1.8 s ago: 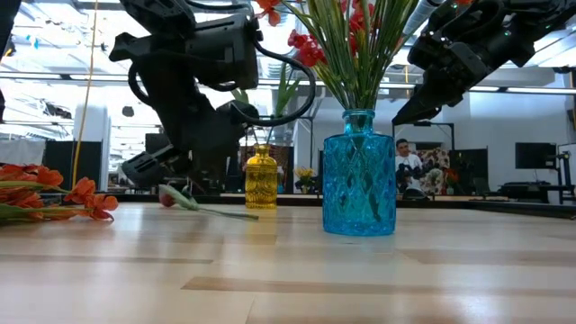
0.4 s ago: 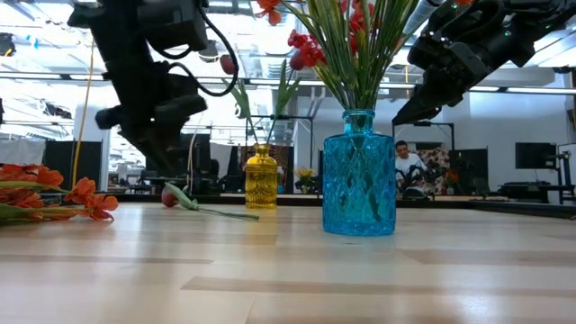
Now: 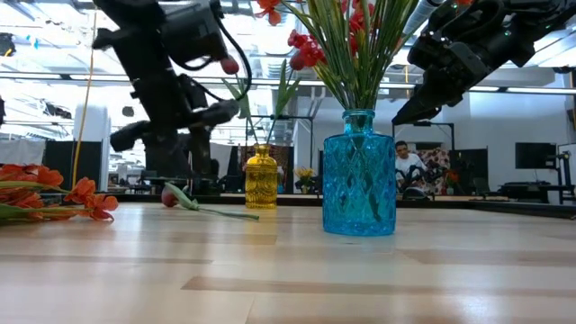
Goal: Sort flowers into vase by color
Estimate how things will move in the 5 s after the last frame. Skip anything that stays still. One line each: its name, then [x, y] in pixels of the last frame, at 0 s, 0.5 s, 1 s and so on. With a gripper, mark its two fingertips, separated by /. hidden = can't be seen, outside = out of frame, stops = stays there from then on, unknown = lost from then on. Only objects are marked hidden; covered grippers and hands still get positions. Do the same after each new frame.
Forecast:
red tulip: [194, 203] [194, 203] [194, 203] [197, 204] [195, 199] [189, 188] [183, 177] [214, 111] [246, 44] [258, 42] [265, 56]
robot's left gripper: [192, 176]/[206, 174] [186, 198]/[201, 196] [184, 203]/[199, 201] [189, 210]/[204, 208] [189, 209]/[193, 209] [191, 209]/[191, 209] [190, 177]/[190, 177] [228, 91]/[228, 91] [255, 27]/[255, 27] [267, 16]/[267, 16] [272, 51]/[272, 51]

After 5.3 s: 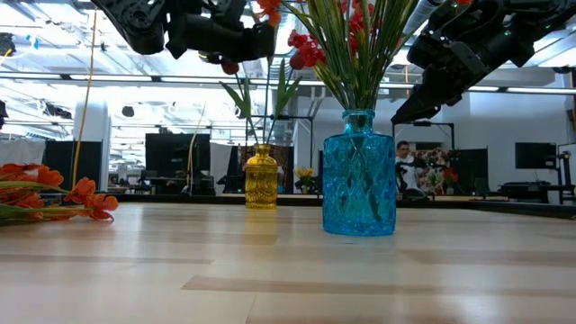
red tulip: [269, 65] [269, 75] [268, 111] [267, 120] stops
orange flower bunch: [43, 196] [43, 196] [43, 196] [43, 196] [43, 196] [43, 196] [43, 196] [43, 196] [43, 196] [46, 196] [72, 182]
robot's left gripper: [272, 52]/[272, 52] [273, 71]/[273, 71] [259, 78]/[266, 78] [257, 73]/[270, 75] [243, 38]/[257, 33] [223, 43]/[231, 14] [55, 57]/[82, 16] outside outside outside outside

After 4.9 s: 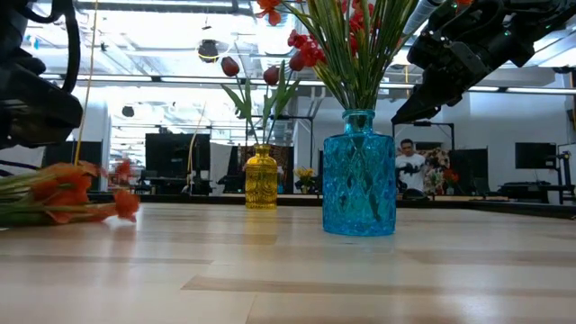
orange flower bunch: [56, 196] [138, 123] [187, 79] hidden hidden hidden hidden [331, 18] [333, 28] [331, 44] [325, 56]
blue glass vase: [359, 177] [359, 177] [359, 177] [359, 177] [359, 177] [359, 177] [358, 177] [357, 177] [352, 178] [332, 178] [316, 178]
orange flower bunch: [356, 61] [356, 61] [356, 61] [356, 61] [356, 61] [356, 61] [356, 62] [356, 62] [352, 62] [339, 63] [326, 63]
robot's left gripper: outside [98, 157]/[99, 157] [197, 85]/[197, 85] [228, 8]/[228, 8] outside outside outside outside outside [335, 8]/[335, 8] [320, 58]/[322, 53]

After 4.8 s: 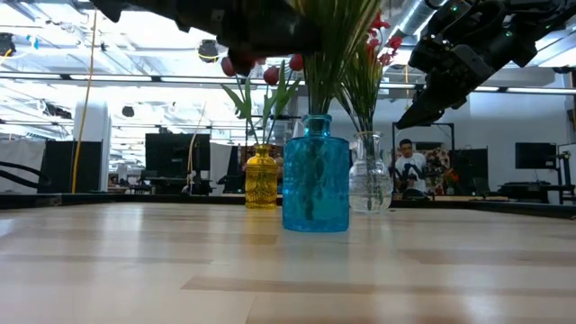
orange flower bunch: [326, 54] [323, 58] [319, 60] stops
robot's left gripper: [326, 42]/[327, 40] [318, 61]/[324, 49] [301, 51]/[306, 32] [252, 46]/[251, 28] [209, 7]/outside outside outside [177, 23]/[177, 23] [149, 37]/[149, 37] [154, 64]/[154, 64] [155, 69]/[155, 69]
robot's right gripper: [402, 119]/[397, 126] [402, 119]/[397, 126] [402, 119]/[397, 127] [401, 118]/[397, 127] [399, 103]/[396, 113] [404, 17]/[399, 26] [431, 17]/[429, 19] [422, 77]/[422, 77] [439, 76]/[438, 77] [453, 64]/[452, 65] [459, 70]/[458, 71]

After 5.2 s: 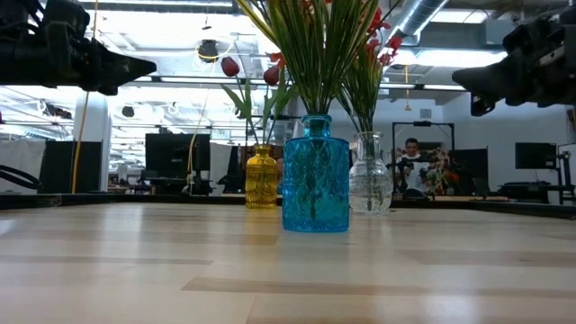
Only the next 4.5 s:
robot's left gripper: [155, 69]/[155, 69] [155, 69]/[155, 69] [155, 69]/[155, 69] [155, 83]/[155, 83] stops
robot's right gripper: [453, 76]/[452, 76] [464, 65]/[463, 66] [453, 84]/[452, 85] [453, 87]/[451, 88] stops

